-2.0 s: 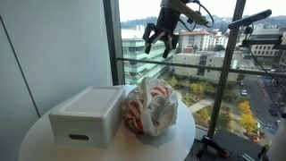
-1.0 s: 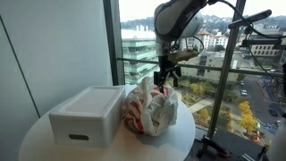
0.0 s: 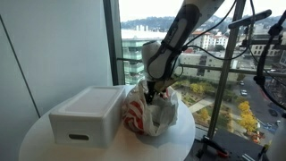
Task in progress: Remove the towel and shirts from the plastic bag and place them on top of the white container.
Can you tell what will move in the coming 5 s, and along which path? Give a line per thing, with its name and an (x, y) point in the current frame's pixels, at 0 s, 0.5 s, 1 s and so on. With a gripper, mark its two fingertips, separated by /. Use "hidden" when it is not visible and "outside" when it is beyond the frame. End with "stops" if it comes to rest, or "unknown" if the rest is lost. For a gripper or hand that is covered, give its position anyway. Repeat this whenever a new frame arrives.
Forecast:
light grey towel: (159, 114) (159, 115) (160, 114) (158, 102) (156, 81) (142, 48) (119, 51) (103, 73) (97, 88) (95, 97) (94, 99)
gripper: (161, 100)/(151, 107) (158, 105)/(152, 108) (159, 106)/(156, 107) (159, 93)/(156, 94) (159, 65)/(156, 65) (149, 29)/(145, 29) (121, 27)/(118, 27) (105, 57)/(102, 57) (100, 72)/(98, 72) (104, 67)/(94, 66) (136, 61)/(123, 60)

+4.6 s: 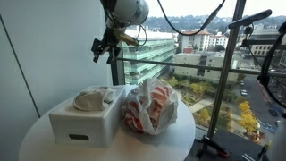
peach shirt: (154, 111) (154, 111) (154, 111) (154, 112) (154, 113) (154, 114) (153, 115) (156, 112) (159, 96) (160, 74) (141, 59)
gripper: (108, 64)/(96, 62) (144, 64)/(130, 63) (170, 83)/(155, 87) (172, 92)/(161, 99) (162, 98)/(150, 103) (162, 105)/(149, 110) (156, 108)/(150, 110) (158, 108)/(155, 108) (169, 94)/(166, 95) (169, 66)/(166, 67) (147, 48)/(143, 48)

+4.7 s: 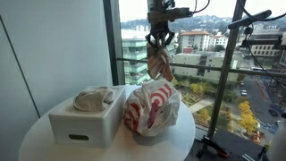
peach shirt: (160, 63) (124, 55) (108, 68) (95, 81) (93, 87) stops
gripper: (163, 54)/(159, 55) (129, 46)/(125, 47) (105, 59)/(101, 58) (102, 76)/(97, 75) (114, 63)/(102, 59) (142, 59)/(129, 57) (169, 76)/(153, 77) (176, 93)/(162, 97) (170, 102)/(156, 108) (164, 99)/(152, 107) (163, 97)/(151, 105)

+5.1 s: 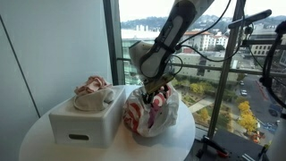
magenta shirt: (153, 115) (153, 114) (152, 113) (152, 115) (154, 114) (159, 109) (165, 104) (169, 92) (168, 66) (155, 33) (128, 7)
dark navy shirt: hidden (153, 121) (153, 121) (152, 122) (154, 121) (159, 118) (164, 116) (169, 110) (169, 95) (160, 73) (140, 49)
white and red plastic bag: (151, 110) (151, 109) (152, 109) (152, 110) (153, 110) (156, 109) (159, 109) (162, 107) (164, 106) (164, 108) (162, 105)
gripper: (165, 98)/(153, 107) (164, 101)/(152, 109) (153, 106)/(139, 110) (155, 111)/(142, 115) (152, 113)/(143, 116) (151, 113)/(150, 114) (162, 101)/(161, 102) (172, 86)/(170, 87) (169, 58)/(167, 59) (159, 23)/(157, 23) outside

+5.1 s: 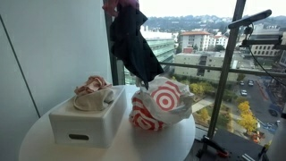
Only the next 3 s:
magenta shirt: (120, 1) (81, 0) (79, 32) (98, 68) (106, 89) (106, 91) (106, 92)
dark navy shirt: (133, 43) (93, 41) (88, 67) (93, 84) (89, 85) stops
gripper: outside outside (82, 20)/(80, 21) (100, 59)/(98, 59) (106, 83)/(105, 83) (108, 86)/(105, 87) (115, 68)/(103, 71)

